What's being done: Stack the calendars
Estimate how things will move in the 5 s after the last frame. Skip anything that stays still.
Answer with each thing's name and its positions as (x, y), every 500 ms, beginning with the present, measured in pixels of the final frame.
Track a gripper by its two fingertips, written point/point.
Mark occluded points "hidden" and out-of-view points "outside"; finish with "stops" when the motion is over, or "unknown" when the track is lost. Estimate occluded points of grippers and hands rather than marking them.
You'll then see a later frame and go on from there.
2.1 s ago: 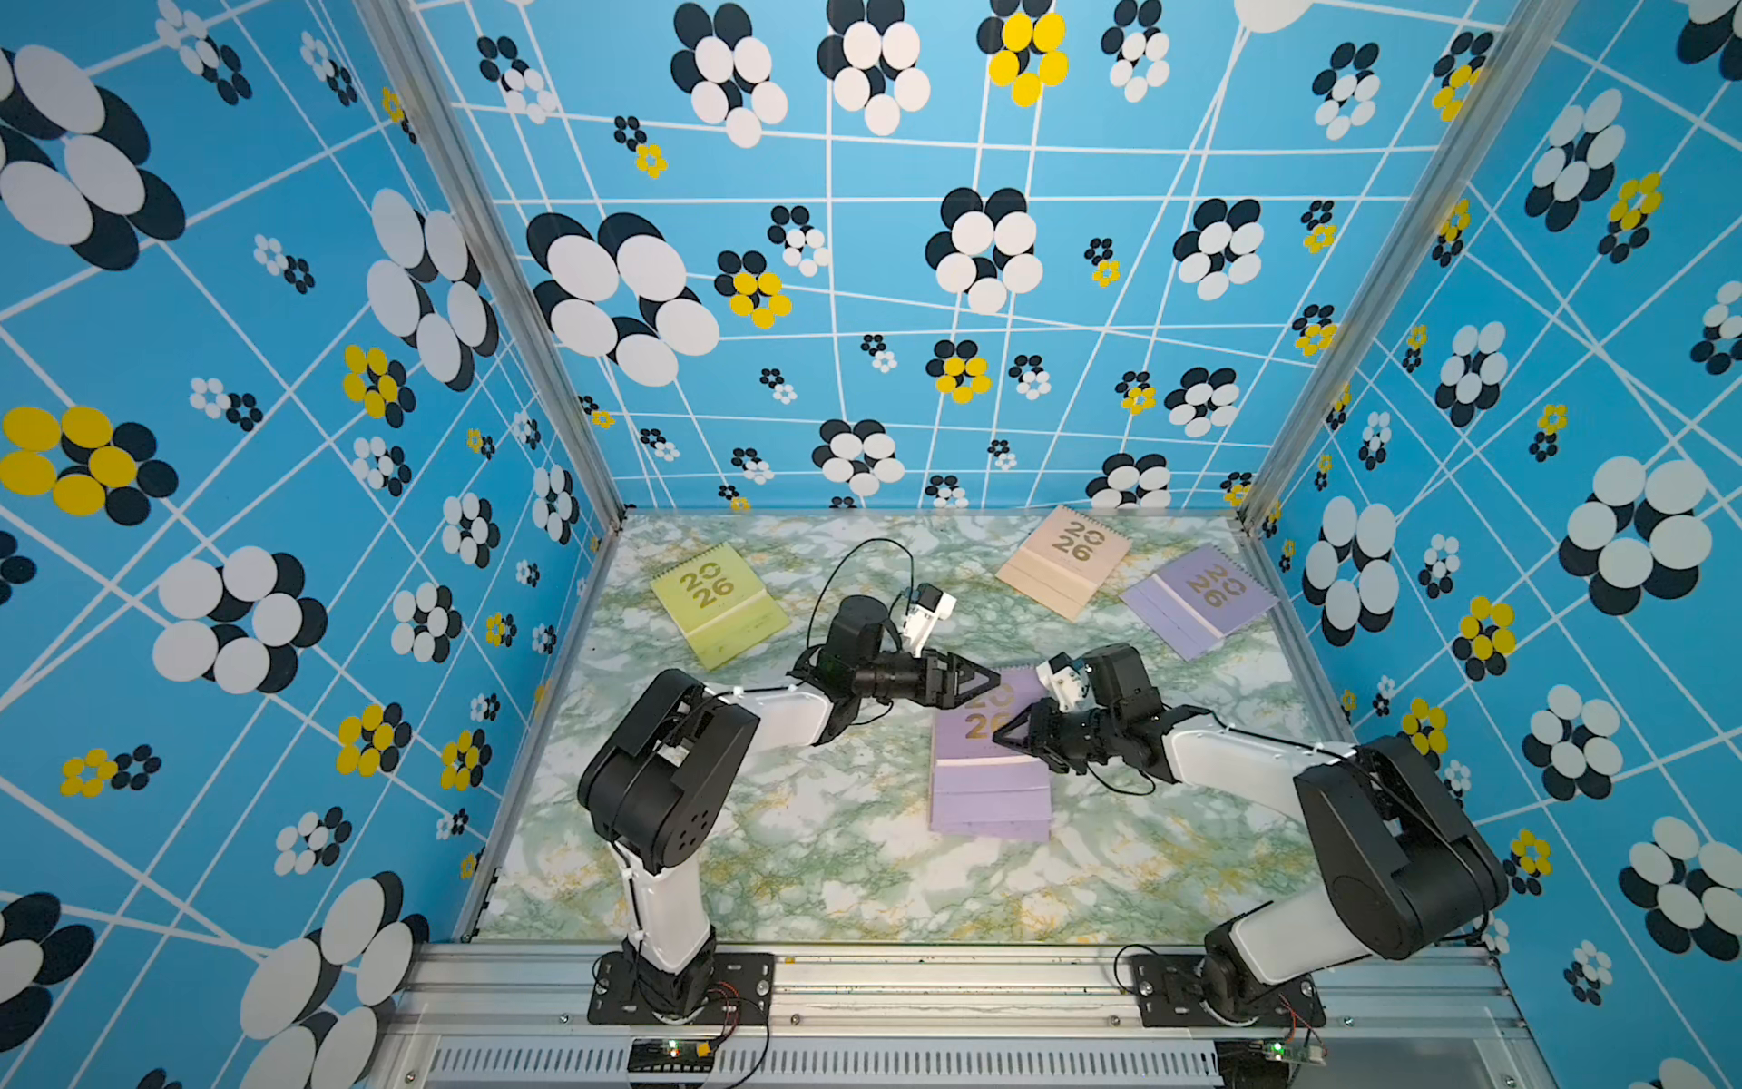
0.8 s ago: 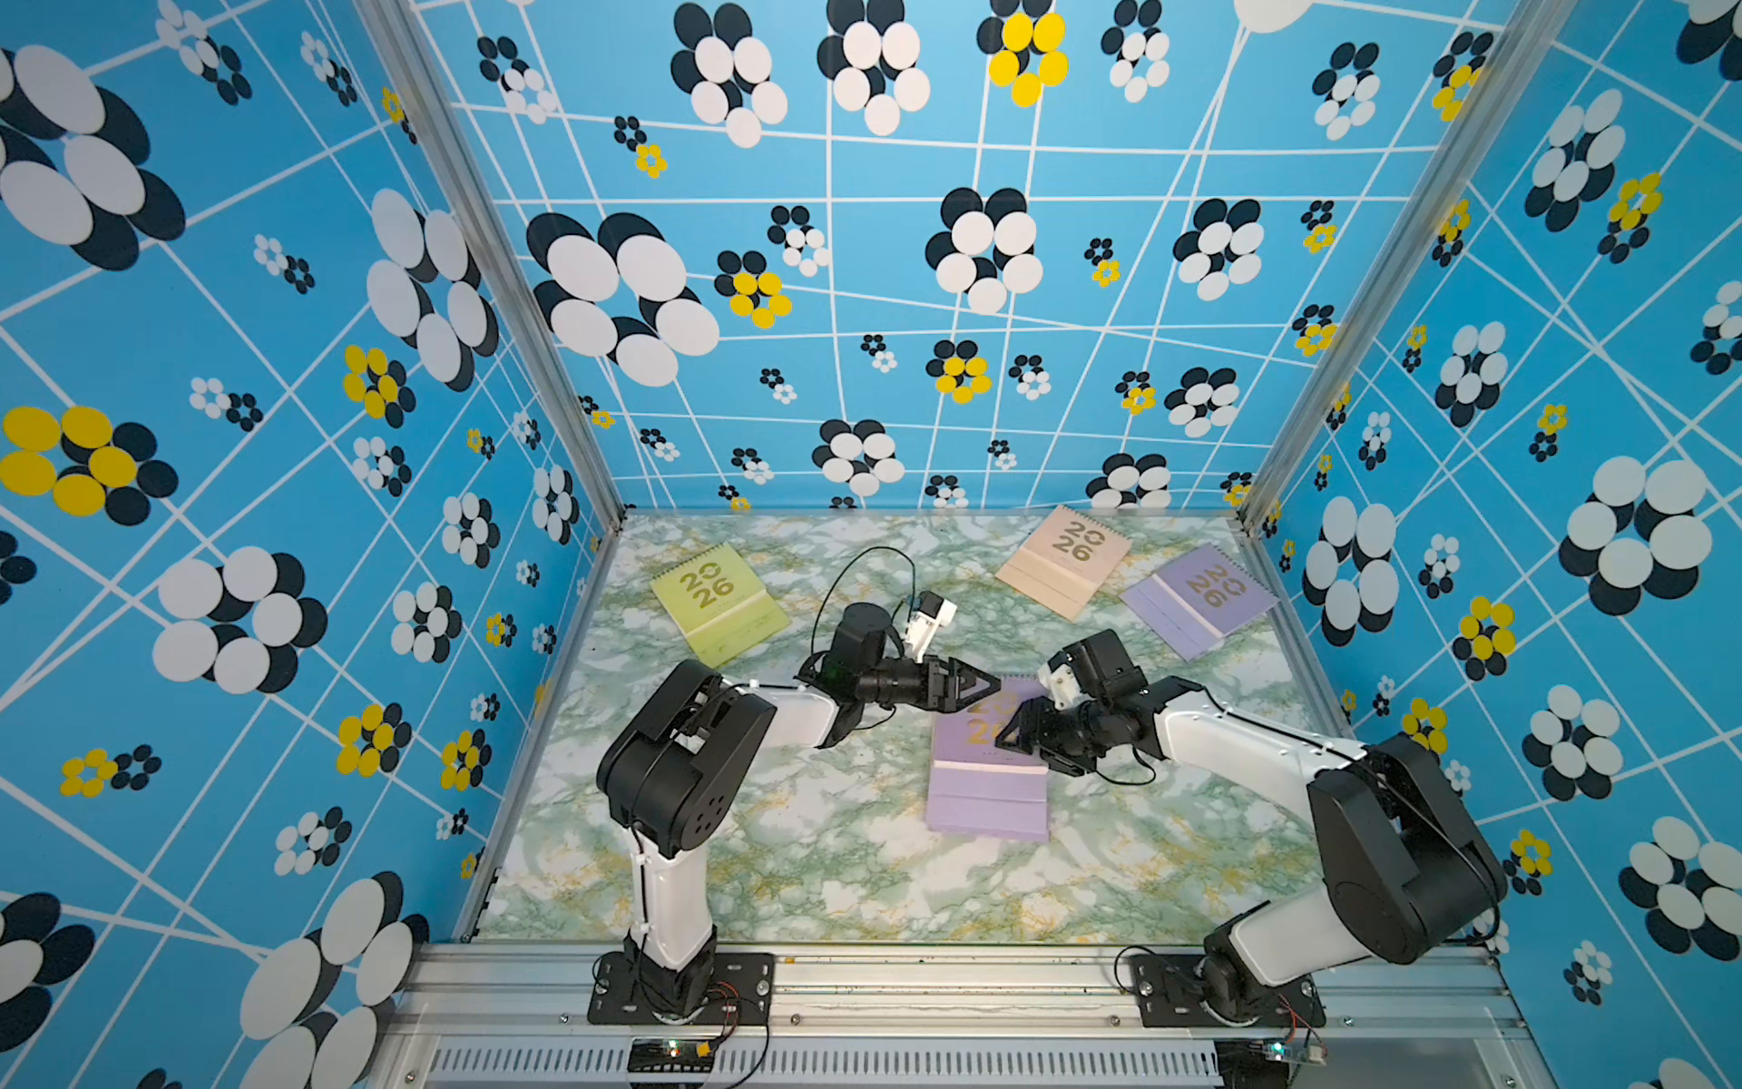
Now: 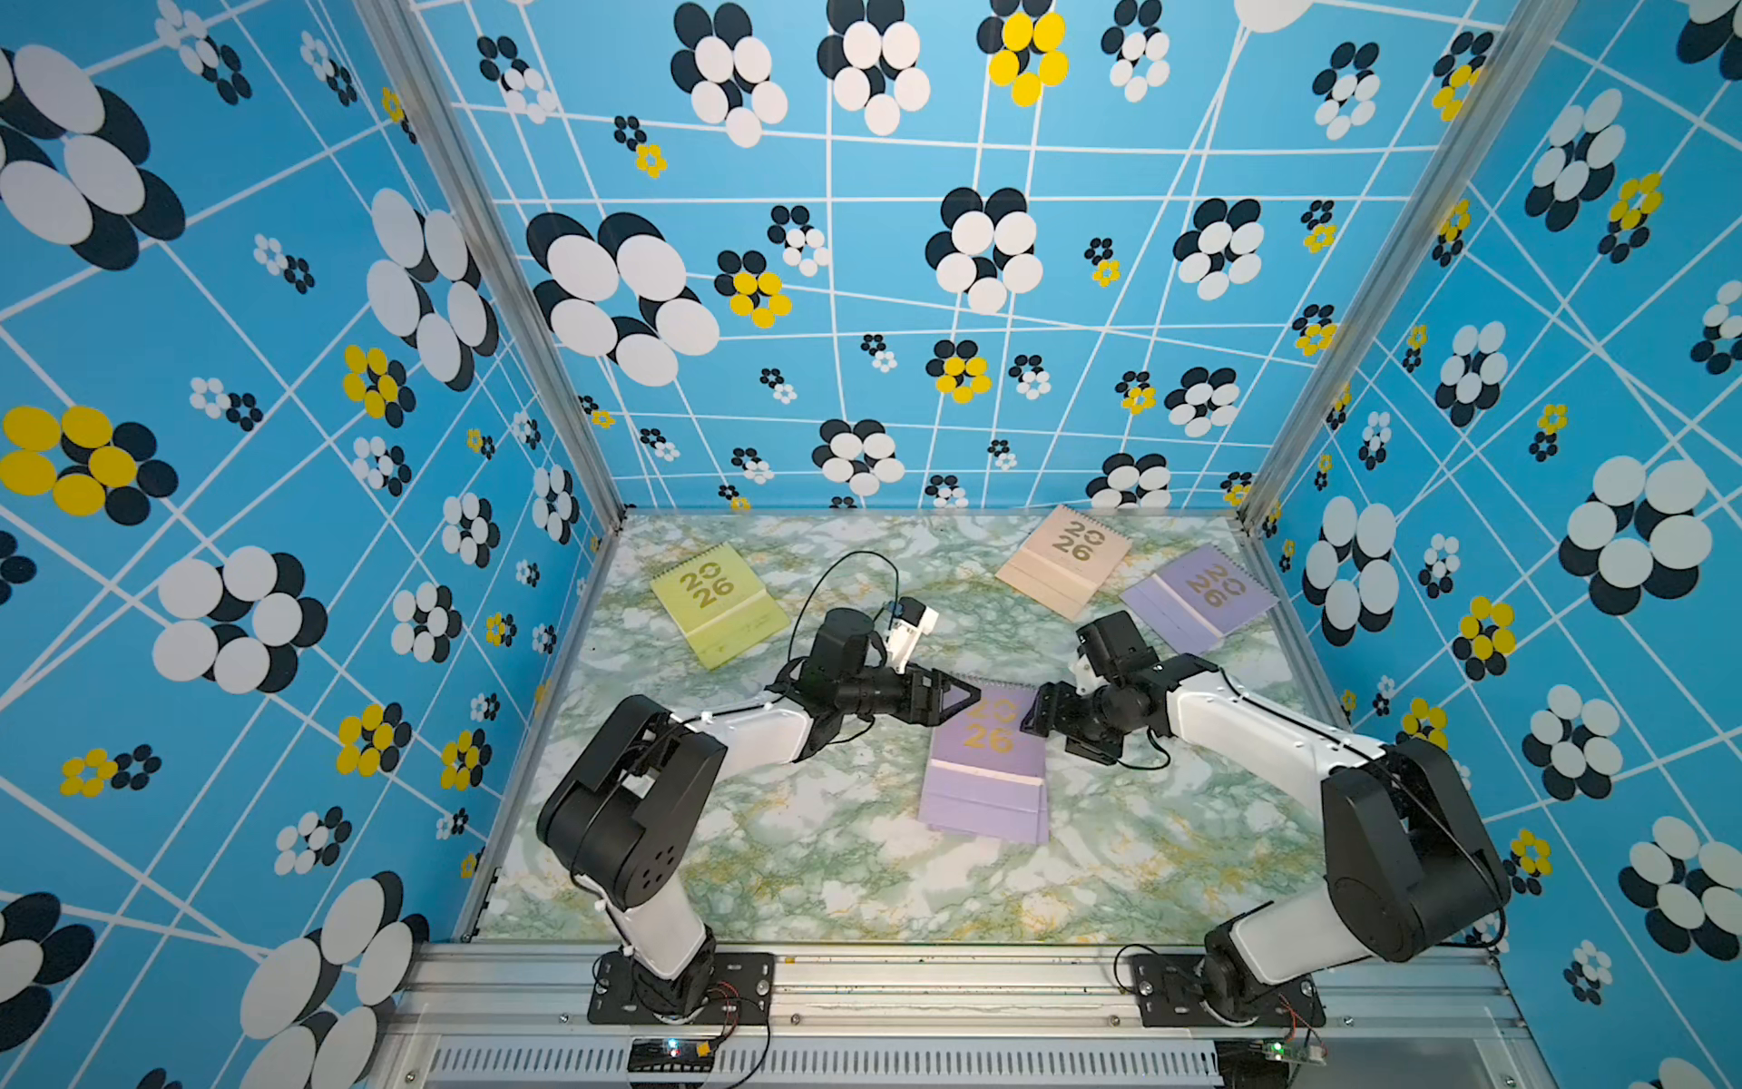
robot's left gripper: (950, 686)/(979, 696) (930, 744)/(965, 756) (933, 767)/(972, 784) (927, 727)/(967, 743) (935, 712)/(973, 723) (936, 705)/(974, 715) (918, 695)/(956, 702) (911, 689)/(949, 695) (908, 688)/(947, 694) (897, 678)/(935, 683) (887, 622)/(927, 627)
robot's right gripper: (1023, 727)/(1065, 747) (1013, 708)/(1057, 727) (1007, 702)/(1050, 721) (1002, 728)/(1047, 744) (1002, 743)/(1049, 759) (997, 743)/(1045, 758) (1006, 737)/(1054, 754) (998, 727)/(1046, 743) (991, 731)/(1038, 747) (1031, 678)/(1076, 700) (1073, 588)/(1113, 609)

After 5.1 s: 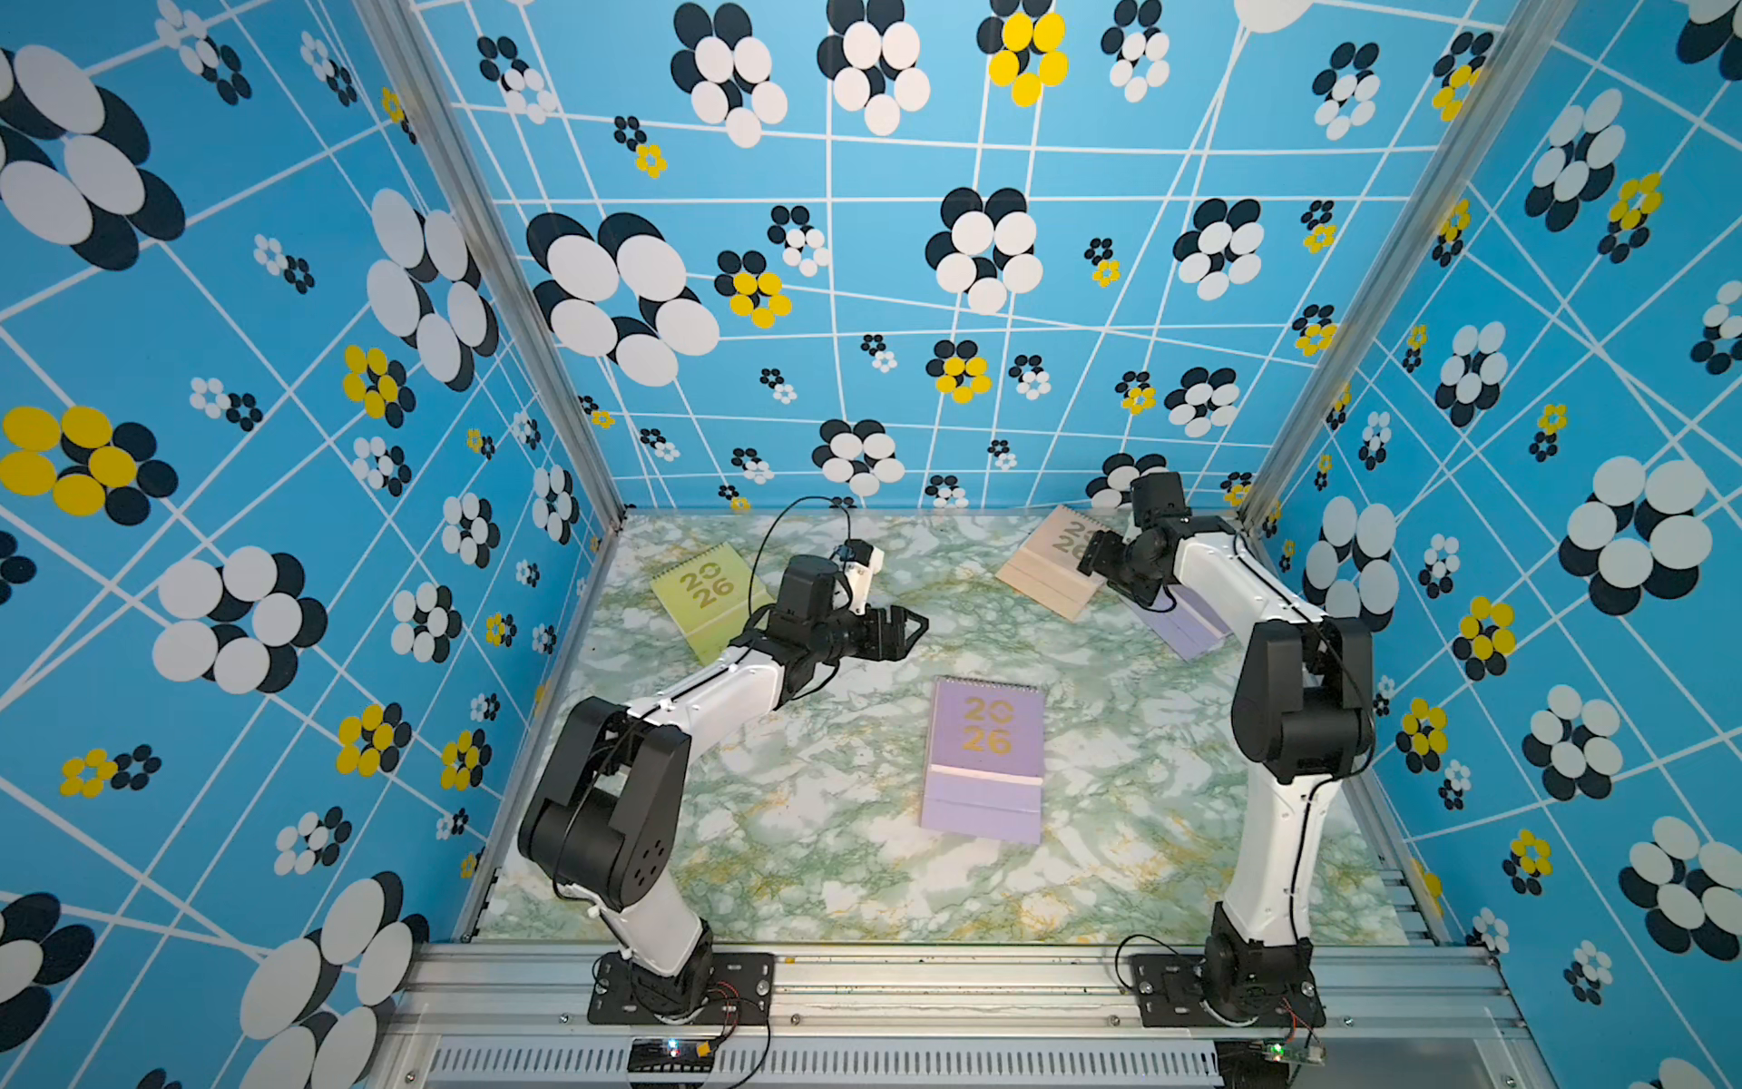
peach calendar: (1064, 561) (1064, 561) (1064, 561) (1057, 561) (1024, 565) (960, 585) (905, 609) (874, 618) (871, 620) stops
robot's left gripper: (886, 619)/(926, 624) (881, 623)/(922, 627) (879, 628)/(921, 631) (879, 628)/(921, 631) (879, 631)/(920, 634) (868, 626)/(909, 626) (837, 622)/(878, 615) (812, 622)/(852, 612) stops
robot's right gripper: (1082, 566)/(1120, 588) (1091, 548)/(1126, 567) (1084, 554)/(1118, 573) (1087, 558)/(1106, 569) (1064, 564)/(1075, 569) (997, 578)/(1009, 580) (940, 600)/(951, 600) (914, 612)/(927, 611) (902, 610)/(928, 613) (896, 607)/(924, 613) (886, 611)/(914, 617)

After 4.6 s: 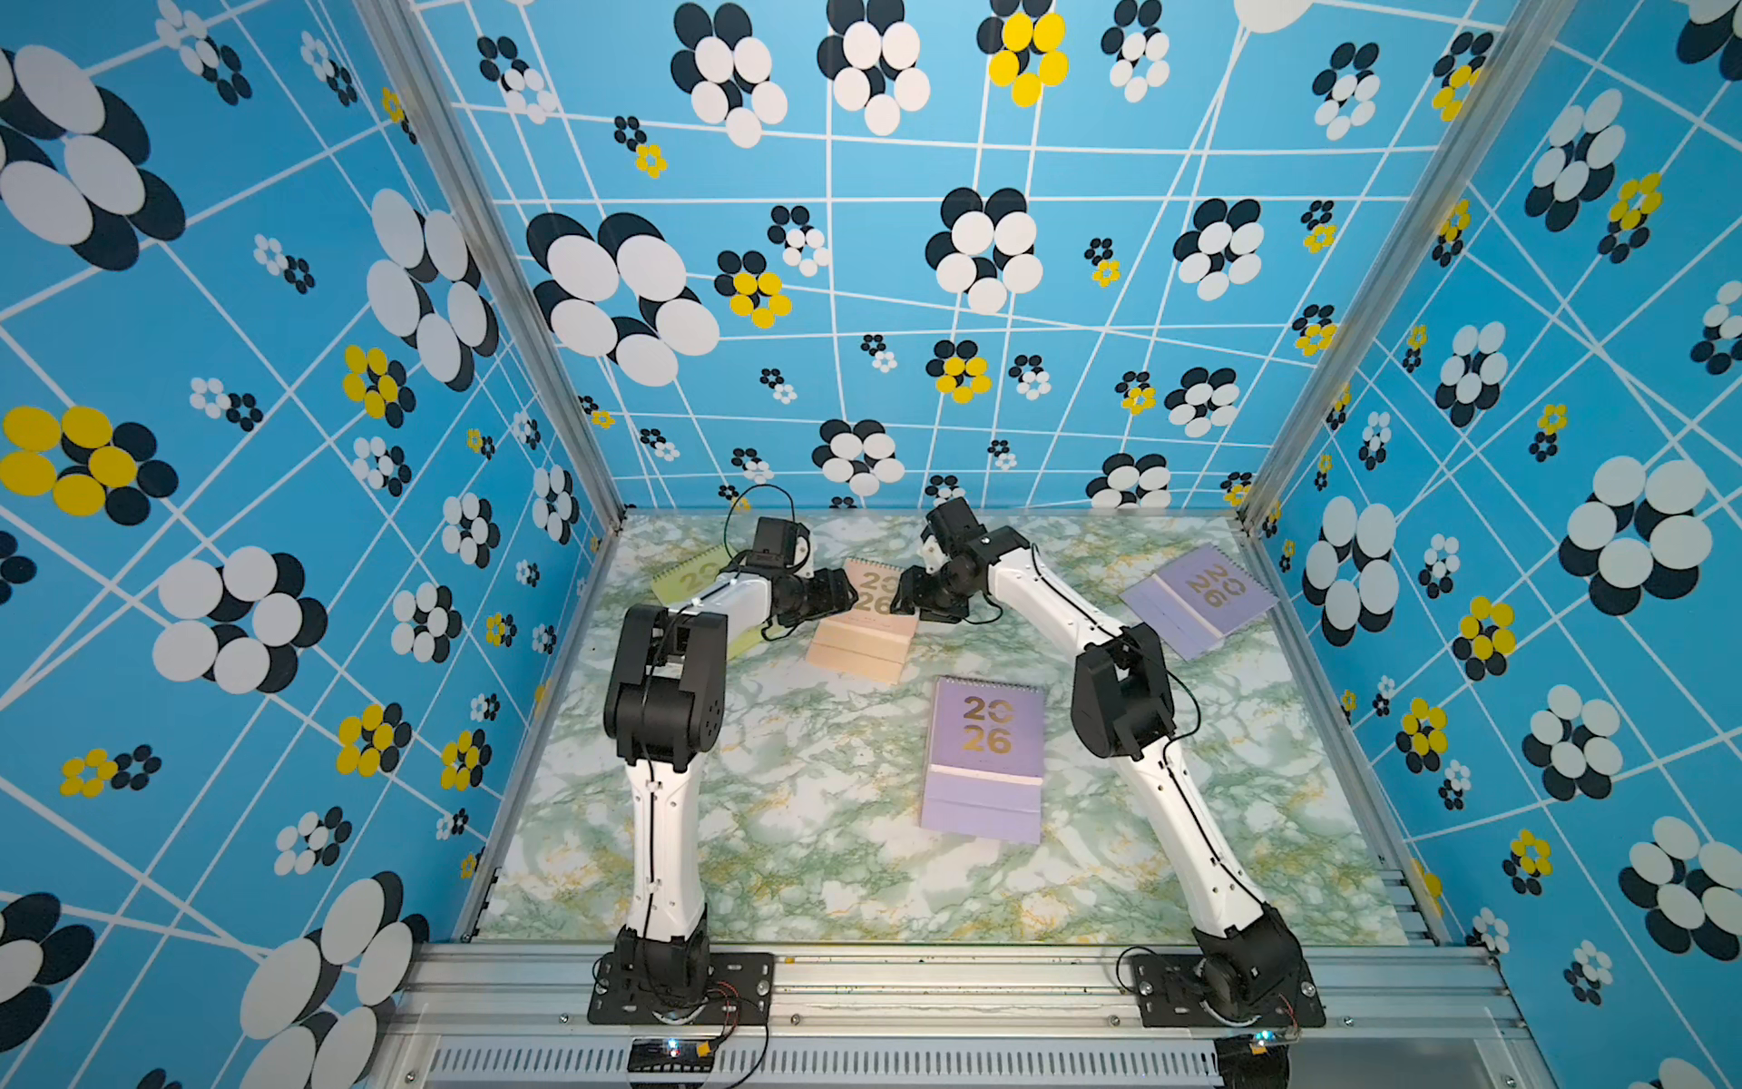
robot's left gripper: (819, 608)/(856, 597) (819, 627)/(855, 616) (810, 646)/(848, 635) (804, 640)/(844, 630) (811, 643)/(842, 633) (816, 640)/(844, 629) (817, 640)/(839, 630) (813, 634)/(841, 622) (818, 621)/(840, 609) (832, 622)/(848, 612) (829, 629)/(834, 625)
robot's right gripper: (892, 609)/(920, 615) (885, 611)/(913, 617) (877, 616)/(905, 622) (876, 617)/(904, 622) (874, 619)/(901, 625) (876, 616)/(901, 621) (875, 614)/(900, 620) (872, 614)/(895, 621) (867, 616)/(889, 623) (848, 620)/(869, 628) (851, 623)/(872, 630)

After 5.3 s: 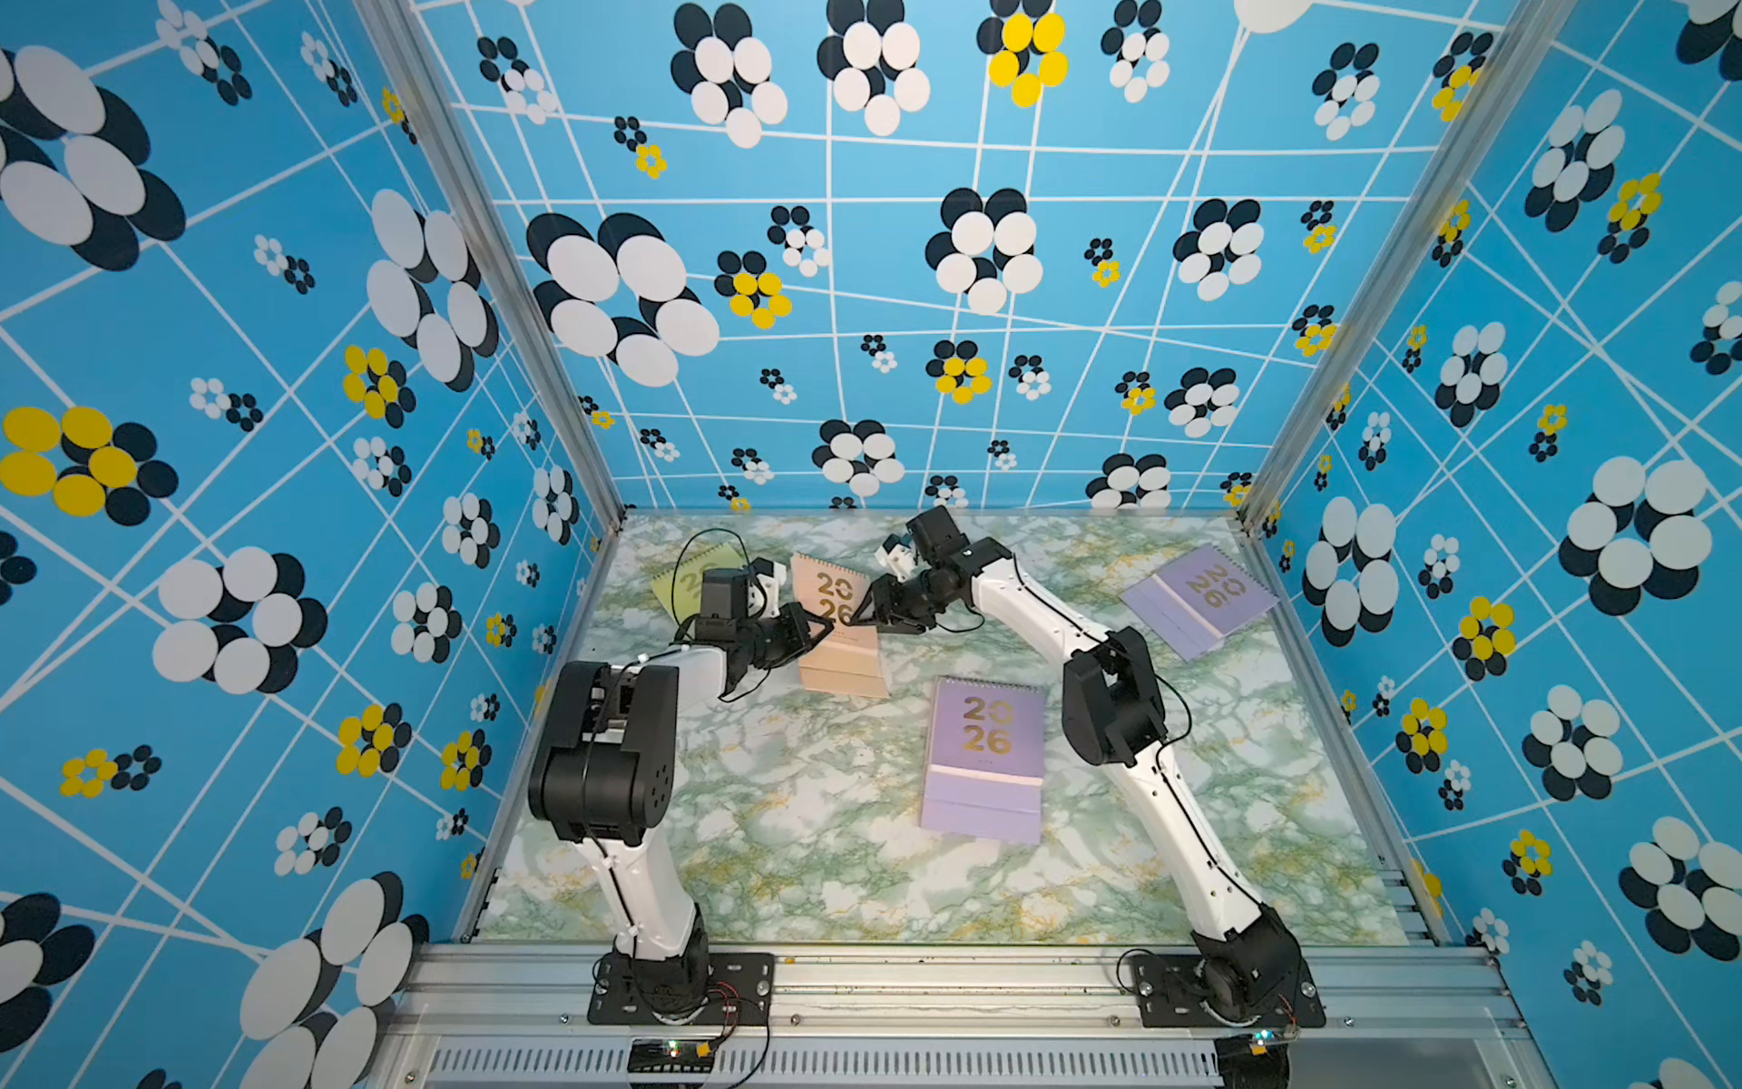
peach calendar: (838, 626) (844, 596) (843, 569) (860, 565) (868, 564) (877, 572) (973, 574) (987, 684) (985, 732) (988, 745) (988, 749)
robot's left gripper: (828, 628)/(833, 625) (831, 597)/(834, 594) (832, 570)/(833, 567) (848, 567)/(849, 565) (855, 567)/(856, 565) (853, 569)/(857, 560) (842, 570)/(863, 561) (849, 586)/(891, 589) (876, 599)/(918, 609) (893, 607)/(935, 619) (926, 622)/(964, 638)
robot's right gripper: (852, 621)/(874, 628) (872, 598)/(897, 604) (918, 560)/(941, 565) (912, 544)/(926, 548) (877, 558)/(884, 560) (874, 555)/(876, 556) (981, 564)/(985, 565) (999, 673)/(1002, 676) (997, 719)/(1000, 722) (1001, 732)/(1004, 735) (998, 734)/(1001, 737)

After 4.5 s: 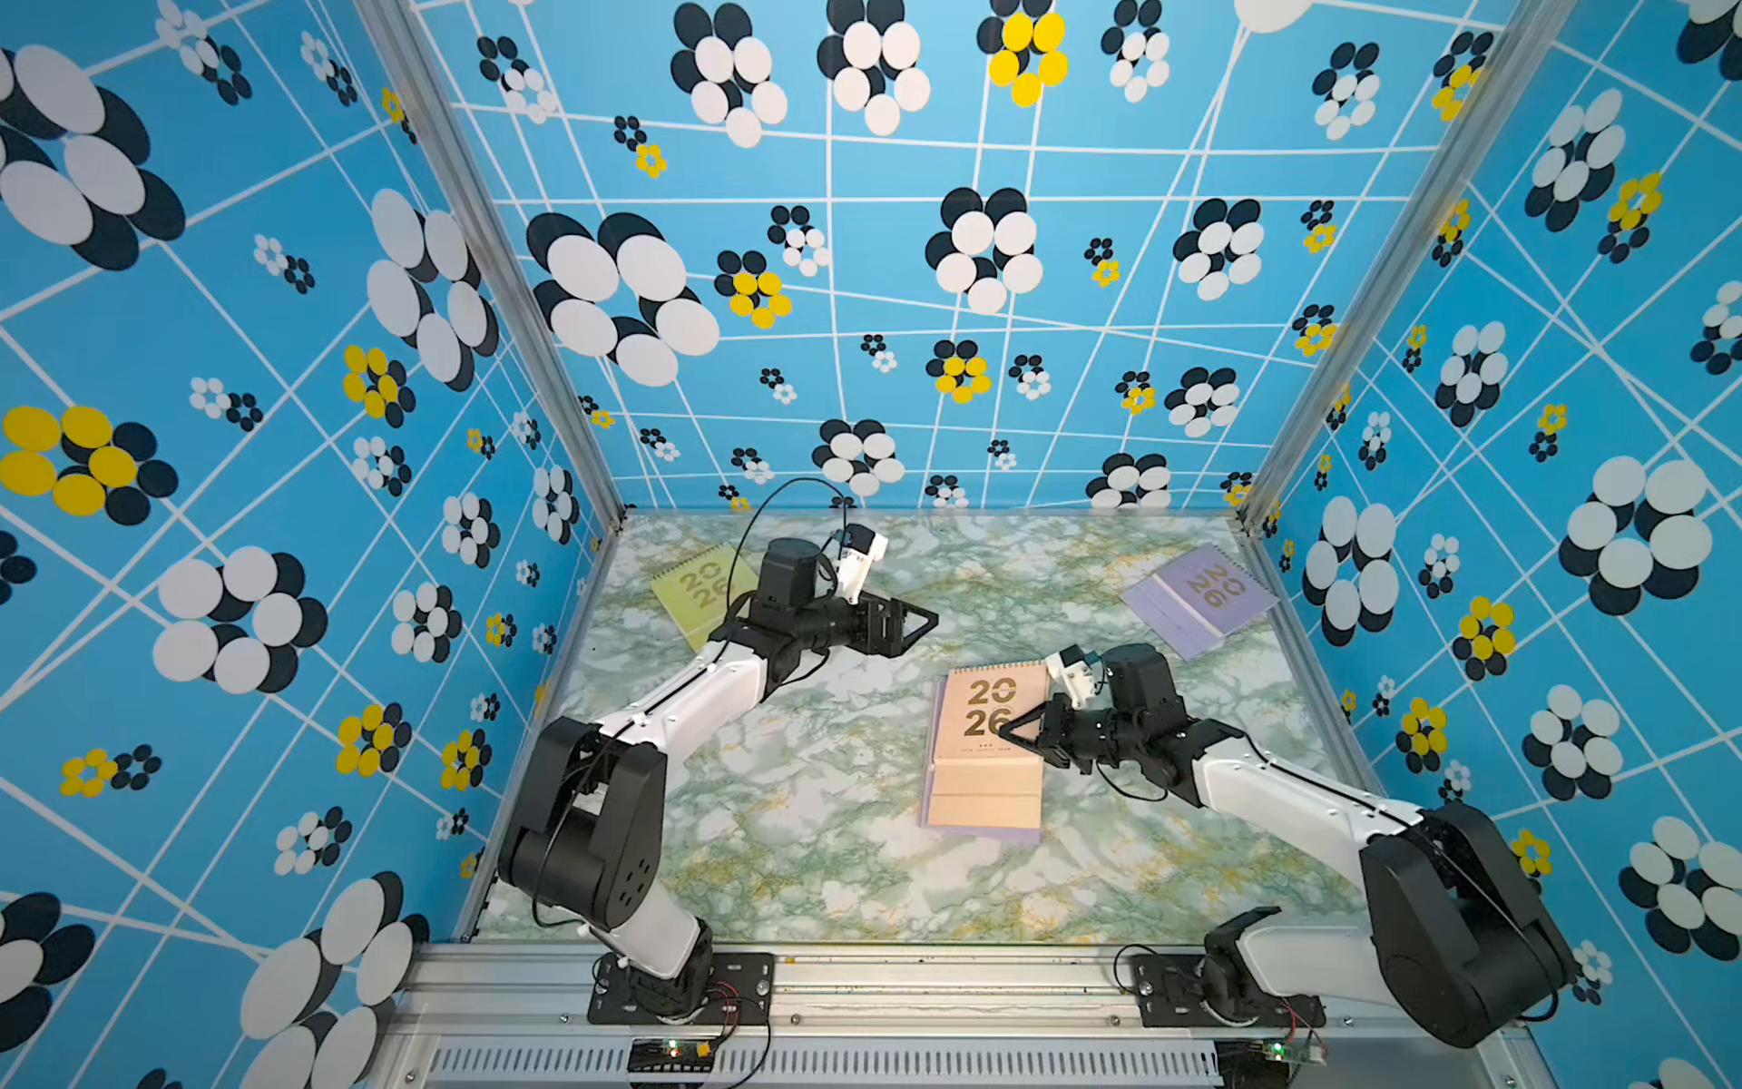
robot's left gripper: (894, 607)/(936, 620) (928, 624)/(965, 639) (950, 645)/(984, 660) (965, 666)/(998, 679) (966, 668)/(998, 680) (966, 667)/(998, 679) (936, 651)/(974, 658) (921, 643)/(960, 648) stops
robot's right gripper: (1001, 732)/(1004, 735) (998, 734)/(1001, 737) (998, 736)/(1001, 738) (1004, 749)/(1019, 759) (1011, 746)/(1033, 757) (1022, 751)/(1048, 764) (1025, 739)/(1057, 754) (1020, 732)/(1054, 749) (1014, 721)/(1048, 738) (1010, 709)/(1043, 727) (1055, 682)/(1087, 704)

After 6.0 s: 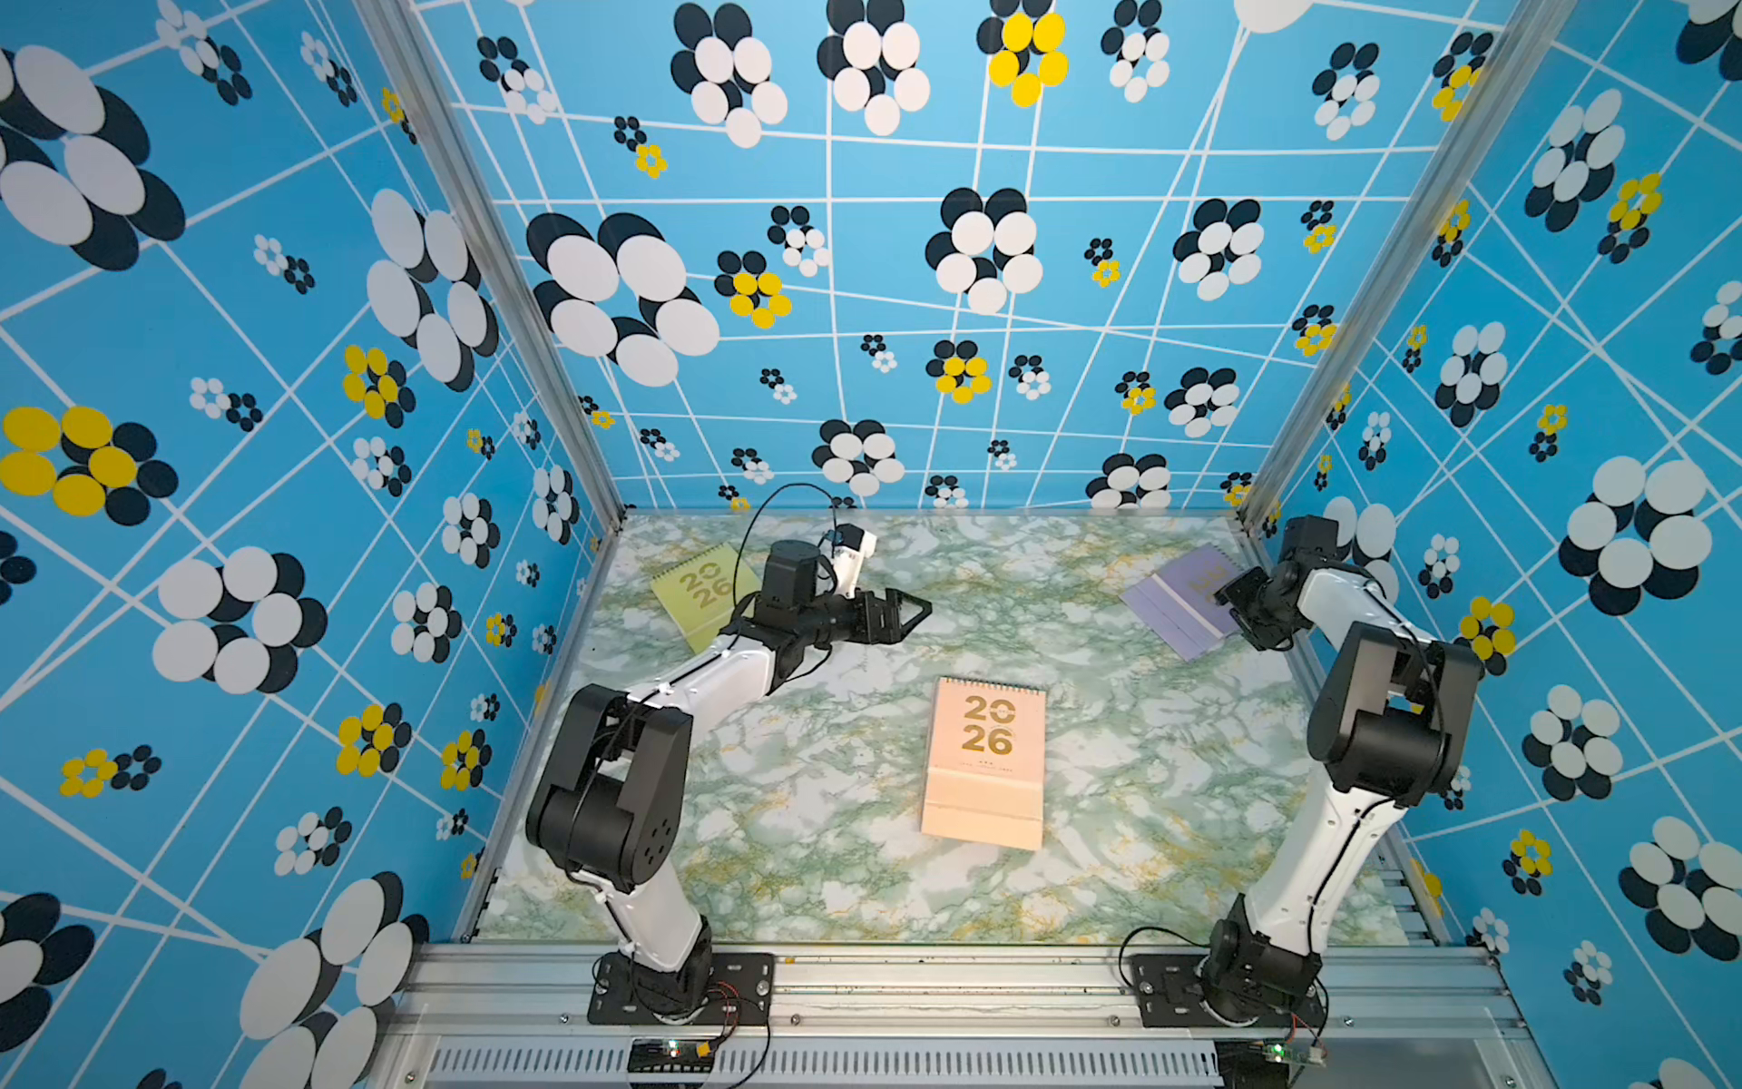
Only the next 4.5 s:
purple calendar: (1198, 599) (1197, 598) (1185, 591) (1130, 584) (1073, 582) (1031, 582) (968, 601) (926, 613) (913, 613) (906, 613)
robot's left gripper: (888, 605)/(929, 607) (885, 600)/(926, 602) (885, 599)/(926, 601) (884, 602)/(926, 603) (886, 591)/(927, 592) (895, 572)/(937, 571) (892, 589)/(935, 584) (856, 602)/(902, 594) stops
robot's right gripper: (1222, 603)/(1245, 632) (1224, 609)/(1246, 638) (1218, 606)/(1231, 621) (1165, 594)/(1175, 603) (1106, 591)/(1119, 599) (1075, 588)/(1088, 594) (1007, 602)/(1021, 605) (960, 612)/(977, 615) (945, 609)/(967, 617) (929, 603)/(950, 612)

